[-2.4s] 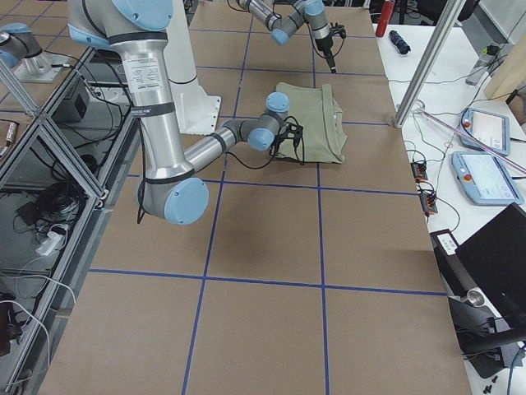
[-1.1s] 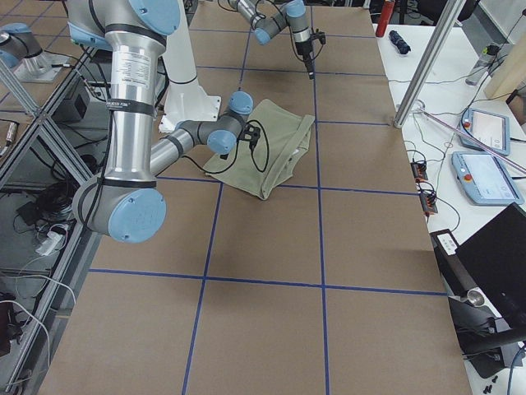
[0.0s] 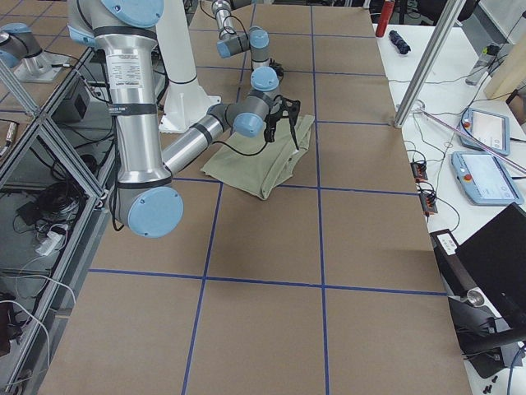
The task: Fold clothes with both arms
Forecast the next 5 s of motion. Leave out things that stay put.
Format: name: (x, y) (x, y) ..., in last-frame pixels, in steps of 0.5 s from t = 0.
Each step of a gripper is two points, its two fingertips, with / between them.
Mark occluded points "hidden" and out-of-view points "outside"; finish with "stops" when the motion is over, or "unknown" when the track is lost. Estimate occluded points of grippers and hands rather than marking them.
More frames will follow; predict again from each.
olive green shirt: (263, 149) (263, 149) (269, 143) (277, 135) (286, 126) (297, 125) (307, 124) stops
robot's left gripper: (259, 98)/(265, 106) (260, 102)/(265, 109) (262, 106)/(263, 107) (275, 100)/(275, 101) (305, 89)/(305, 89) (336, 94)/(336, 95) (350, 98)/(351, 99) (357, 85)/(360, 91) (342, 73)/(345, 80) (325, 61)/(328, 67) (320, 60)/(323, 67)
robot's right gripper: (277, 121)/(272, 140) (278, 120)/(273, 140) (278, 121)/(273, 140) (278, 121)/(273, 141) (278, 121)/(273, 140) (279, 122)/(273, 141) (279, 123)/(274, 142) (281, 124)/(276, 143) (281, 127)/(279, 144) (275, 125)/(276, 139) (265, 130)/(267, 142)

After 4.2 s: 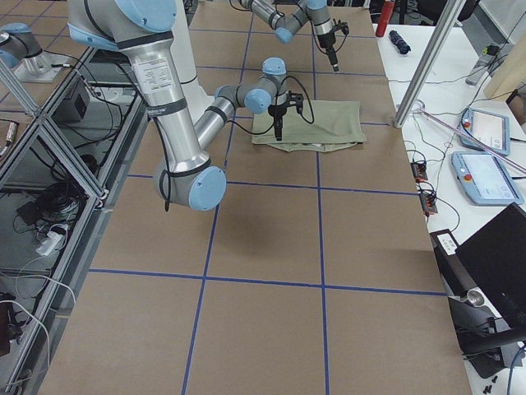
robot's left gripper: (334, 67)/(337, 73) (322, 59)/(325, 66) (320, 61)/(322, 68) (317, 64)/(319, 70) stops
robot's right gripper: (279, 125)/(279, 141) (270, 127)/(272, 140) (262, 132)/(265, 145) (260, 137)/(263, 149) (260, 144)/(263, 156) (260, 150)/(264, 162) (275, 132)/(280, 144) (276, 134)/(281, 145) (274, 141)/(278, 152) (277, 148)/(281, 159) (286, 143)/(290, 156)

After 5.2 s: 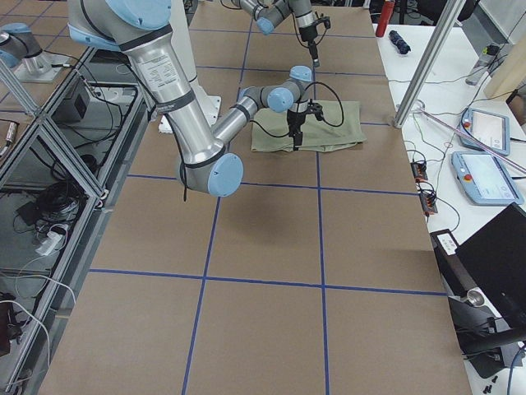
robot's right gripper: (290, 138)/(294, 151) (303, 133)/(308, 145) (308, 139)/(313, 151) (309, 142)/(314, 154) (314, 147)/(320, 160) (320, 148)/(326, 161) (331, 134)/(337, 147) (334, 137)/(341, 148) (335, 141)/(343, 152) (341, 145)/(348, 156) (346, 148)/(354, 159)

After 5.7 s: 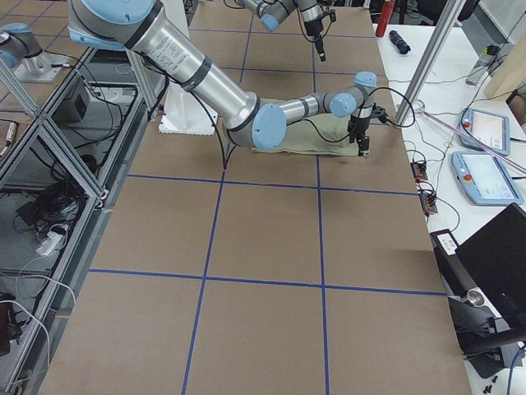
robot's left gripper: (323, 56)/(323, 62) (304, 69)/(306, 73) (268, 80)/(274, 83) (251, 94)/(258, 99) (253, 96)/(260, 102) (254, 97)/(261, 103) (256, 101)/(262, 106) (258, 102)/(263, 106) (257, 103)/(262, 107) (259, 105)/(259, 105) (254, 102)/(255, 102)
robot's right gripper: (351, 146)/(360, 157) (336, 129)/(342, 143) (308, 127)/(310, 143) (295, 126)/(296, 142) (293, 127)/(294, 143) (293, 128)/(294, 144) (293, 128)/(294, 144) (293, 128)/(294, 144) (293, 129)/(294, 145) (293, 129)/(293, 145) (288, 124)/(286, 140)

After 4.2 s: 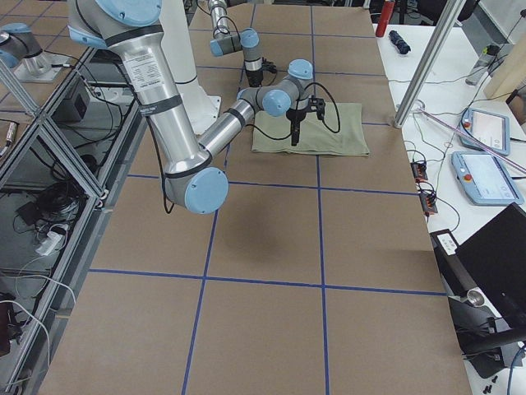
olive green shirt: (309, 128) (305, 127) (302, 126) (299, 126) (299, 126) (299, 126) (299, 126) (299, 126) (299, 126) (298, 125) (295, 124)
robot's left gripper: (258, 103)/(261, 106) (258, 104)/(259, 105) (249, 101)/(249, 102) (246, 101)/(246, 102) (245, 101)/(246, 102) (245, 102)/(245, 102) (245, 102)/(245, 102) (245, 101)/(245, 102) (245, 101)/(245, 102) (244, 99)/(245, 100) (238, 92)/(239, 93)
robot's right gripper: (293, 129)/(294, 145) (292, 128)/(292, 144) (281, 119)/(278, 135) (260, 115)/(253, 129) (252, 126)/(243, 139) (252, 132)/(243, 144) (252, 133)/(243, 145) (251, 135)/(244, 145) (248, 139)/(247, 140) (248, 135)/(248, 136) (241, 122)/(240, 123)

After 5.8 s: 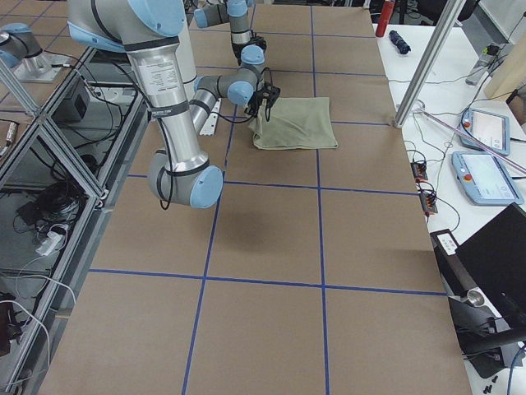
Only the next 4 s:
olive green shirt: (291, 122) (297, 122) (303, 122) stops
robot's left gripper: (245, 85)/(246, 85) (277, 86)/(277, 86) (299, 87)/(300, 87) (316, 91)/(317, 92) (326, 84)/(331, 88) (329, 69)/(335, 77) (337, 37)/(339, 46) (340, 2)/(337, 12) outside
robot's right gripper: (253, 116)/(253, 117) (285, 114)/(284, 115) (309, 120)/(309, 121) (320, 123)/(319, 124) (330, 121)/(324, 130) (331, 111)/(323, 126) (339, 122)/(336, 138) (343, 169)/(347, 190) (323, 227)/(333, 252)

